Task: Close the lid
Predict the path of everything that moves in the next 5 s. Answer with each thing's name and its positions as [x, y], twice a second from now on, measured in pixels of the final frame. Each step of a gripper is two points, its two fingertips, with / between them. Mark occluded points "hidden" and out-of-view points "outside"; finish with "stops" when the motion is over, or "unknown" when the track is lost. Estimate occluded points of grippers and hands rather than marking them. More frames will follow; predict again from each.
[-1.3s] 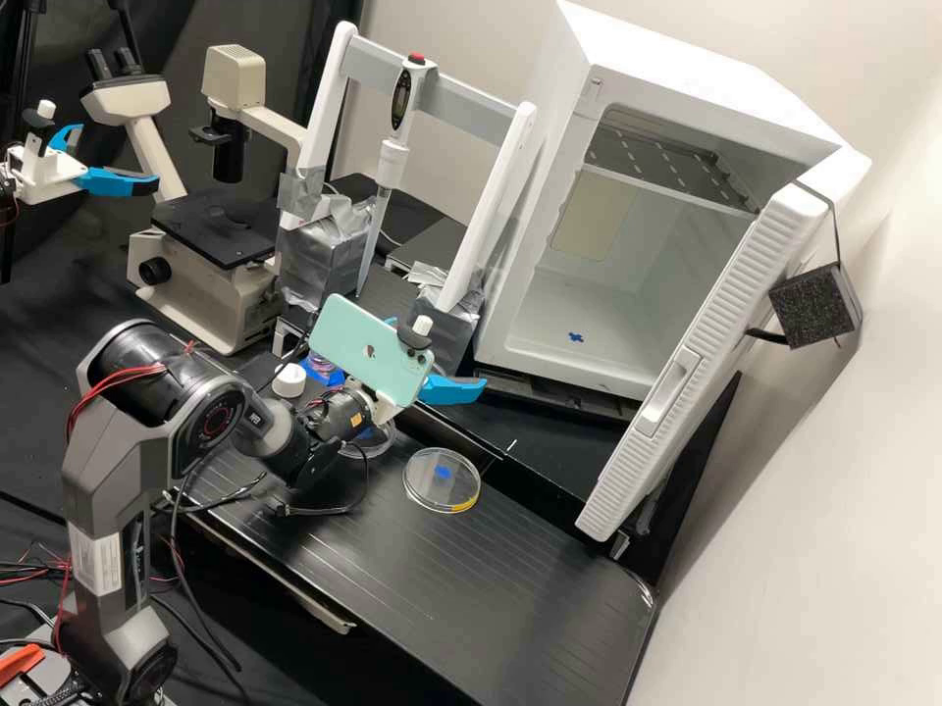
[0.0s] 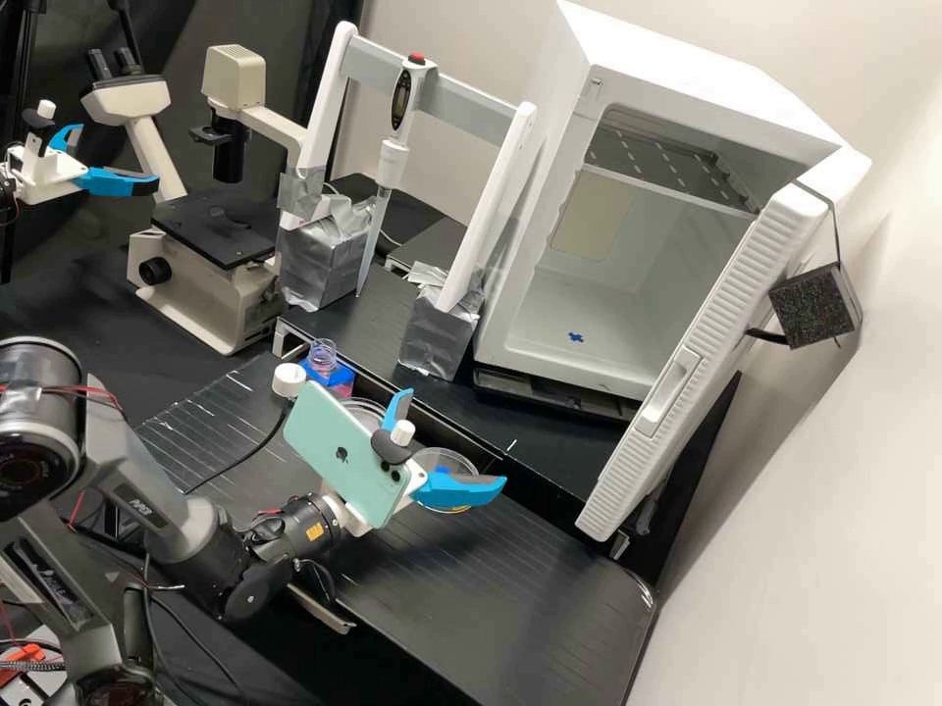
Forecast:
clear petri dish lid with blue mark: [442, 480] [442, 480] [442, 480] [442, 480] [442, 480] [449, 481] [456, 483] [458, 483] [427, 433] [395, 417] [365, 413]
robot's right gripper: [491, 486]/[407, 403] [484, 518]/[406, 431] [485, 523]/[407, 437] [489, 527]/[411, 446] [484, 513]/[427, 455] [489, 511]/[432, 452] [491, 509]/[434, 451] [491, 509]/[435, 450] [471, 474]/[411, 410] [412, 402]/[337, 360] [394, 408]/[316, 375]

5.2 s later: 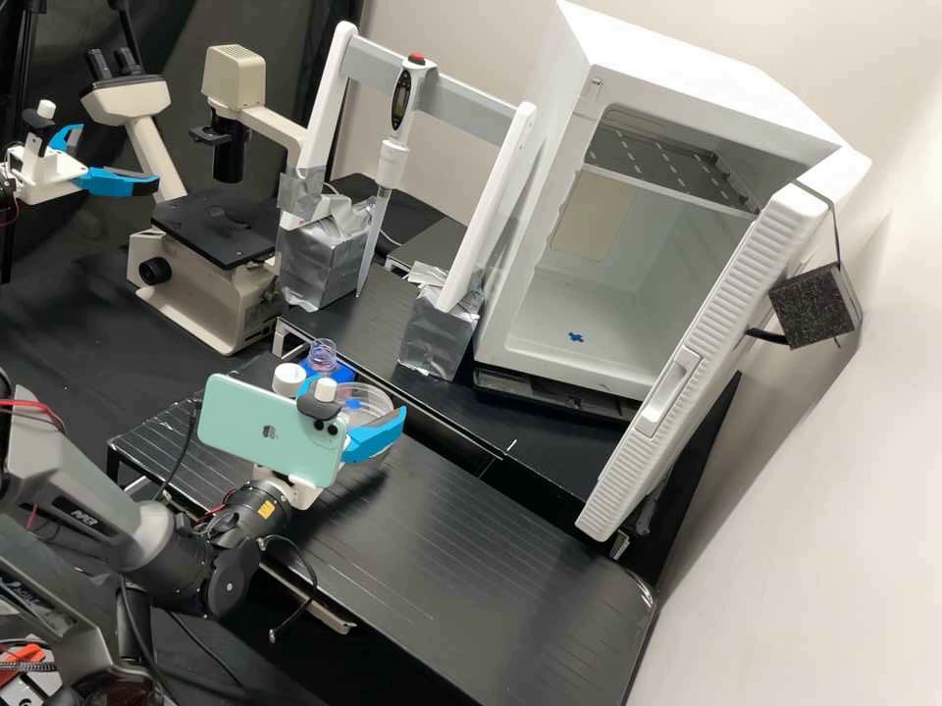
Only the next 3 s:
clear petri dish lid with blue mark: [353, 412] [346, 419] [353, 421] [368, 427] stops
robot's right gripper: [399, 419]/[323, 386] [392, 426]/[315, 397] [391, 427]/[314, 399] [412, 438]/[340, 401] [426, 451]/[326, 396] [430, 436]/[329, 380] [422, 385]/[320, 320]

